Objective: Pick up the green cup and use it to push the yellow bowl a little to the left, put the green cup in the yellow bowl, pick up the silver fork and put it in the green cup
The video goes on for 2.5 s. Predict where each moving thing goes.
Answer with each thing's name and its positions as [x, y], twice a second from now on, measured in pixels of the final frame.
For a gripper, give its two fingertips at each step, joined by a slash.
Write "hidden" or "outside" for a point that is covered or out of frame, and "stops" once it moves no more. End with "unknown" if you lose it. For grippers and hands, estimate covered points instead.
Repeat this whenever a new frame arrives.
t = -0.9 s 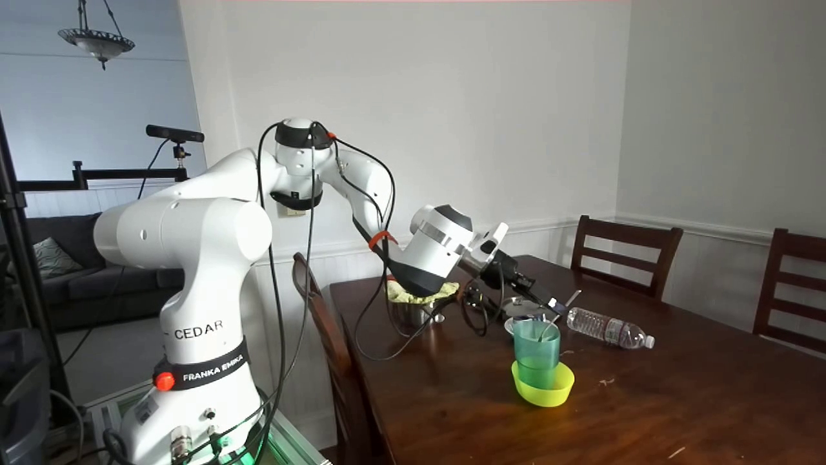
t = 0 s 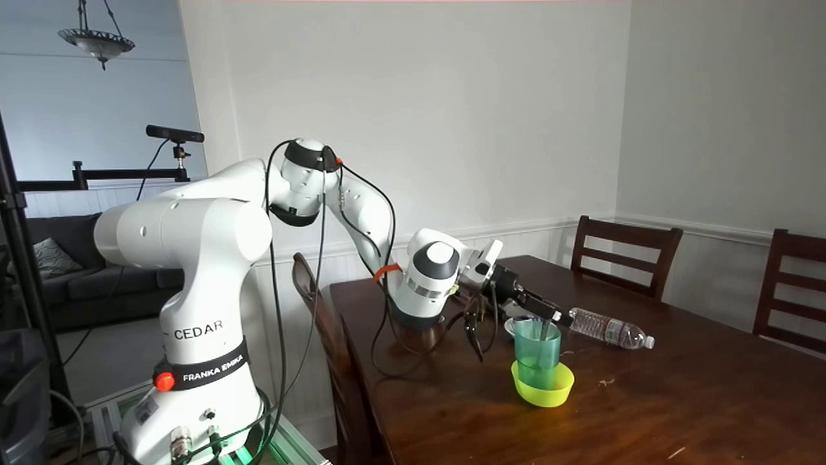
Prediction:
gripper: [569, 321]/[564, 316] [568, 312]/[561, 304] [577, 297]/[565, 292] [578, 290]/[564, 286] [574, 290]/[559, 285] [563, 287]/[550, 277]

